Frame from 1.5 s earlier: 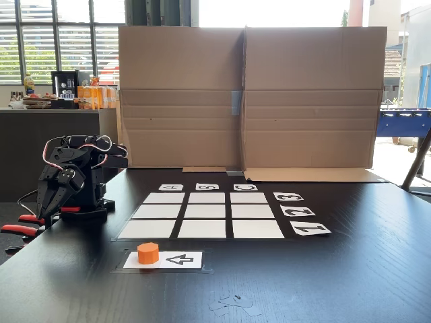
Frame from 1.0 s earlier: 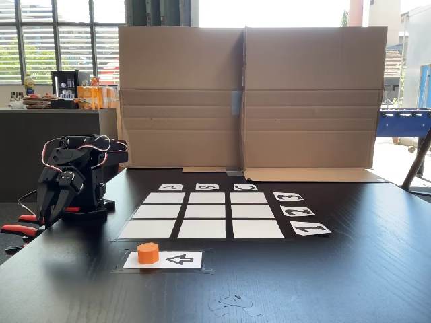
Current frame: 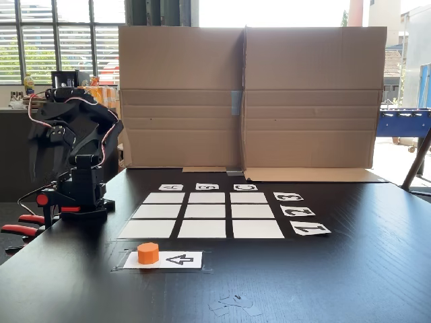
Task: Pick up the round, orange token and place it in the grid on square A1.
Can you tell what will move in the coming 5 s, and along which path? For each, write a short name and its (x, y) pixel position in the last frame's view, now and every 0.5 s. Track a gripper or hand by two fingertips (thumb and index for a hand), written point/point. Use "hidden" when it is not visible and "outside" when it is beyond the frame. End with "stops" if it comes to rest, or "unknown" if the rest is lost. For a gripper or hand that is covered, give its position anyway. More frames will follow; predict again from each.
black robot gripper: (35, 181)/(62, 179) (39, 183)/(68, 182) (44, 185)/(73, 185) (60, 193)/(90, 192) (93, 210)/(125, 206) (121, 225)/(153, 220) (125, 234)/(156, 231) (131, 242)/(164, 238) (132, 249)/(165, 245) (133, 254)/(166, 250) (134, 256)/(166, 252)

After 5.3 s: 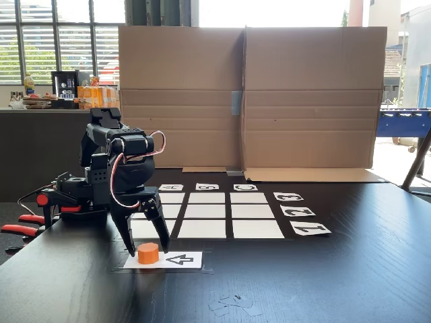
orange token: (148, 253) (147, 247) (146, 241) (143, 224) (136, 190) (130, 181) (125, 188) (125, 200) (128, 213) (134, 220) (144, 221)
black robot gripper: (133, 257)/(166, 254) (133, 251)/(163, 248) (133, 245)/(160, 242) (130, 228)/(155, 225) (124, 194)/(148, 191) (119, 185)/(142, 181) (114, 193)/(136, 188) (114, 205)/(136, 200) (118, 217)/(139, 213) (125, 224)/(145, 220) (135, 225)/(155, 221)

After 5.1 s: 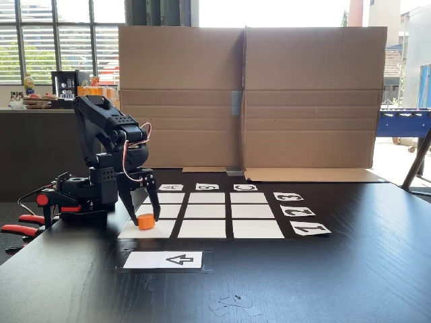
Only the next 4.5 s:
black robot gripper: (137, 225)/(157, 221) (138, 227)/(158, 223) (135, 228)/(157, 223) (134, 227)/(161, 221) (131, 211)/(161, 204) (97, 172)/(128, 165) (72, 160)/(99, 156) (53, 167)/(73, 167) (47, 189)/(61, 189) (46, 204)/(57, 204)
human hand: outside outside outside outside outside outside outside (26, 154)/(28, 156) (30, 156)/(32, 159) (35, 157)/(37, 159)

